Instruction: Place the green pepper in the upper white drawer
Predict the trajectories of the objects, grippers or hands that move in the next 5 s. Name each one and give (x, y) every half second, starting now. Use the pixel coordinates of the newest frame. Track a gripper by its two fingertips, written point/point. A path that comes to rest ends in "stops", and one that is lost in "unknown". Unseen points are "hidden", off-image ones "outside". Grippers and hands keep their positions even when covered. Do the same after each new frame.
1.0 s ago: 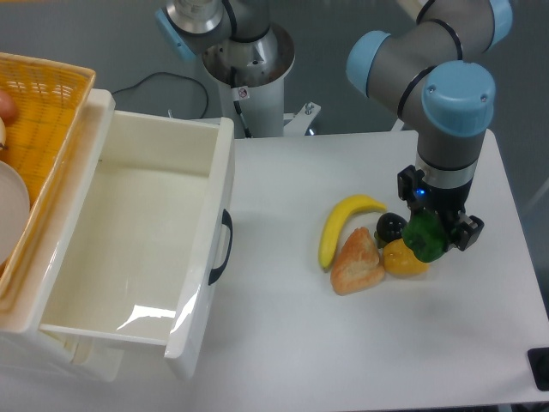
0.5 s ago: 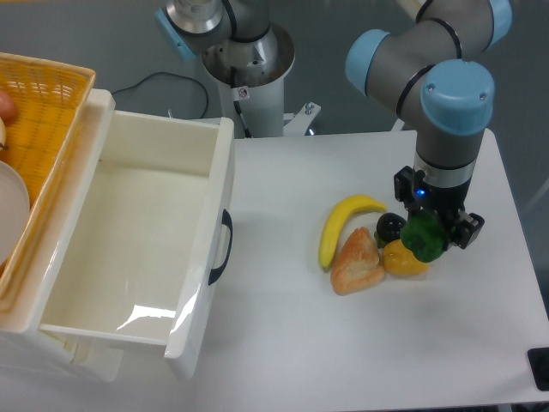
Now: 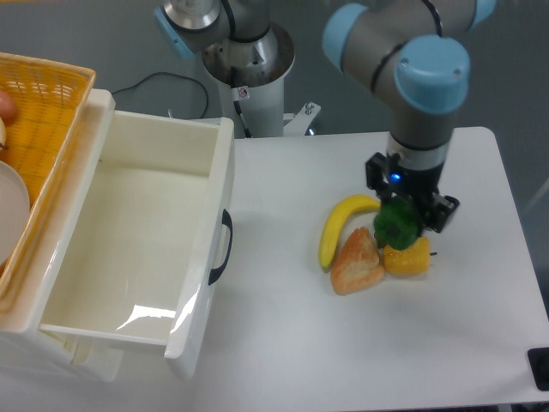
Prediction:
green bell pepper: (398, 222) (336, 204) (262, 192) (185, 201) (138, 221) (126, 232) (128, 244) (128, 250) (127, 255) (131, 264) (151, 267)
gripper: (416, 226)/(398, 214) (358, 213)/(338, 204) (275, 199)/(254, 191) (202, 211)/(182, 201) (158, 231)/(141, 219) (147, 242)/(130, 229) (151, 252)/(134, 238) (151, 260)/(130, 242) (155, 264)/(127, 238) (156, 265)/(123, 232) (160, 260)/(124, 228)

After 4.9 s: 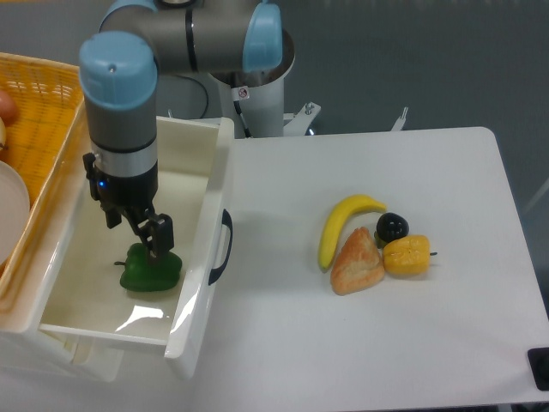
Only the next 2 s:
gripper: (156, 260)/(121, 228) (196, 245)/(151, 216) (315, 231)/(256, 213) (403, 226)/(344, 214) (446, 224)/(392, 213)

